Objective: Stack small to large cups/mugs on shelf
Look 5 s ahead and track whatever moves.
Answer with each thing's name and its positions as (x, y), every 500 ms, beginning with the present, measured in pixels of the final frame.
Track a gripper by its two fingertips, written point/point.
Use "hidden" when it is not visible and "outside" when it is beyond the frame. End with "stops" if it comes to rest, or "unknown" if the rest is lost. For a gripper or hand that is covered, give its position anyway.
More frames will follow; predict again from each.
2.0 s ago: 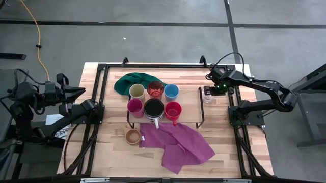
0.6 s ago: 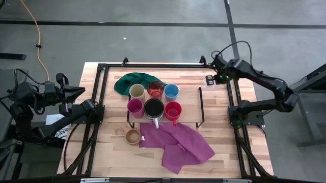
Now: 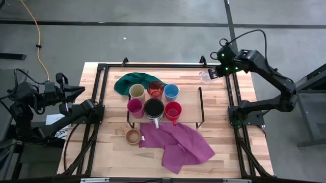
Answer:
small clear glass mug: (205, 77) (199, 85) (195, 89) (192, 93) stops
robot's left gripper: (85, 88)/(85, 89) (85, 87)/(85, 88) (85, 88)/(85, 89) (85, 88)/(85, 89) (85, 88)/(85, 89) (85, 88)/(85, 89) (85, 88)/(85, 89) (85, 88)/(85, 89) (85, 88)/(85, 89) (85, 89)/(85, 90) (87, 105)/(87, 106)
robot's right gripper: (215, 74)/(215, 74) (208, 79)/(208, 79) (201, 85)/(201, 85) (200, 87)/(200, 87) (198, 89)/(198, 89) (198, 89)/(198, 89) (198, 89)/(198, 89) (197, 89)/(197, 89) (195, 89)/(196, 88) (192, 85)/(193, 84) (187, 58)/(188, 57)

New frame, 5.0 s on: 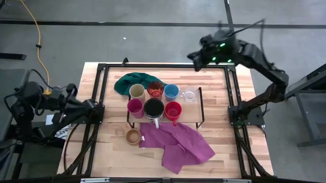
robot's left gripper: (87, 105)/(87, 106) (89, 117)/(88, 118) (97, 119)/(97, 120) (85, 111)/(84, 113) (41, 61)/(42, 62) (49, 42)/(50, 43) (65, 51)/(65, 52) (94, 87)/(94, 88) (113, 114)/(112, 115) (120, 131)/(119, 133) (126, 140)/(123, 145)
robot's right gripper: (187, 58)/(188, 57) (188, 53)/(188, 51) (187, 73)/(187, 72) (187, 71)/(187, 69) (186, 67)/(187, 65) (186, 66)/(187, 64) (187, 62)/(188, 61) (188, 63)/(188, 61) (188, 67)/(189, 66) (190, 71)/(191, 70) (198, 70)/(198, 69)

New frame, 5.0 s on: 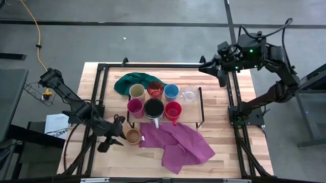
wooden cup with handle: (132, 136) (132, 136) (132, 136) (132, 136) (132, 136) (132, 136) (132, 136) (132, 136) (132, 136) (134, 140) (141, 145)
robot's left gripper: (126, 140)/(123, 145) (130, 145)/(128, 149) (132, 143)/(130, 148) (131, 141)/(130, 146) (131, 145)/(130, 149) (133, 144)/(132, 148) (132, 143)/(131, 148) (131, 144)/(130, 148) (131, 146)/(130, 148) (135, 153)/(135, 153) (142, 159)/(142, 159)
robot's right gripper: (198, 70)/(198, 69) (205, 72)/(205, 71) (214, 72)/(214, 70) (219, 71)/(219, 69) stops

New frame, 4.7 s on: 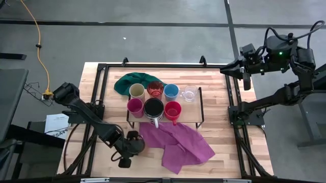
wooden cup with handle: (136, 142) (144, 147) (151, 146) (156, 147) (159, 150) (160, 152) (158, 154) stops
robot's left gripper: (138, 154)/(138, 155) (143, 158)/(143, 158) (150, 156)/(150, 156) (155, 154)/(155, 154) (157, 157)/(156, 158) (157, 158)/(156, 159) (158, 157)/(156, 161) (159, 151)/(157, 155) (165, 142)/(164, 146) (155, 103)/(155, 109) (109, 77)/(110, 83)
robot's right gripper: (219, 72)/(219, 70) (220, 75)/(220, 73) (222, 75)/(222, 73) (224, 75)/(224, 73) (226, 75)/(226, 73) (226, 75)/(226, 73) (226, 75)/(226, 73) (226, 75)/(226, 73) (232, 74)/(232, 72) (226, 73)/(225, 70) (199, 100)/(198, 98)

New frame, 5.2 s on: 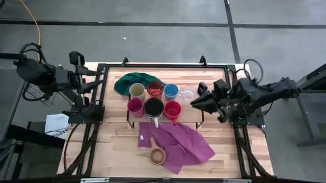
robot's left gripper: (105, 74)/(106, 80) (105, 78)/(105, 83) (101, 79)/(101, 83) (102, 83)/(102, 88) (95, 79)/(94, 83) (96, 81)/(94, 85) (98, 84)/(97, 88) (98, 87)/(97, 91) stops
robot's right gripper: (193, 105)/(192, 103) (171, 126)/(170, 124) (165, 141)/(165, 139) (163, 157)/(163, 155) (164, 164)/(164, 162) (164, 165)/(165, 164) (166, 176)/(165, 174) (162, 164)/(162, 162) (160, 164)/(160, 162) (160, 167)/(160, 165) (161, 166)/(161, 162)

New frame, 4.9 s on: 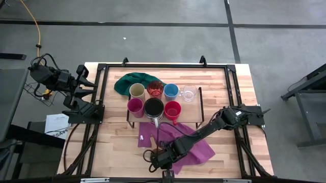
wooden cup with handle: (157, 155) (157, 154) (158, 154) (159, 153) (159, 153) (159, 153) (154, 151) (149, 149) (146, 144) (153, 128) (164, 113)
robot's right gripper: (161, 166)/(161, 162) (162, 165)/(162, 161) (162, 165)/(162, 161) (162, 164)/(162, 161) (164, 165)/(163, 162) (163, 164)/(163, 164) (160, 165)/(160, 165) (152, 159)/(152, 159) (144, 157)/(144, 157) (148, 152)/(148, 152) (164, 125)/(164, 125)

